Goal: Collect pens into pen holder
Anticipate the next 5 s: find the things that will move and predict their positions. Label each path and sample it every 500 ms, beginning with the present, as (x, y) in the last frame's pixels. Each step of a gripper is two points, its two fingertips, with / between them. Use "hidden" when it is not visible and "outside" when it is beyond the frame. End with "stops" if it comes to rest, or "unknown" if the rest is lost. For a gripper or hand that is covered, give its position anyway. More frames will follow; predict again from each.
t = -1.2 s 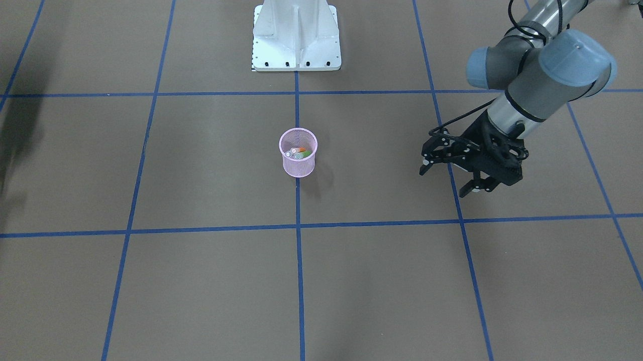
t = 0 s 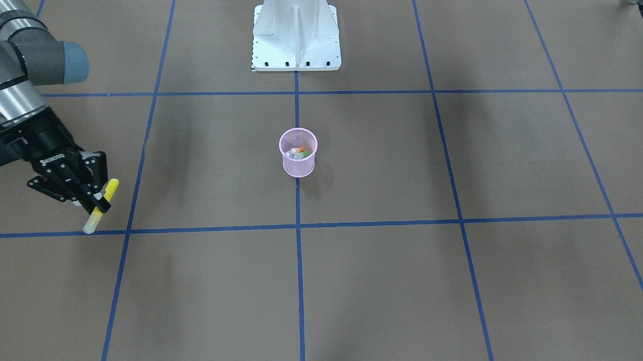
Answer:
yellow highlighter pen: (100, 206) (166, 183) (232, 160) (268, 147) (278, 143) (287, 140) (289, 148) (291, 156) stops
robot's right gripper: (108, 212)/(99, 215) (190, 195)/(182, 198) (252, 167)/(244, 169) (277, 144)/(270, 146) (290, 145)/(283, 146) (293, 143)/(285, 145) (306, 136)/(274, 142) (294, 161)/(254, 167) (226, 201)/(182, 203) (106, 213)/(55, 220) outside

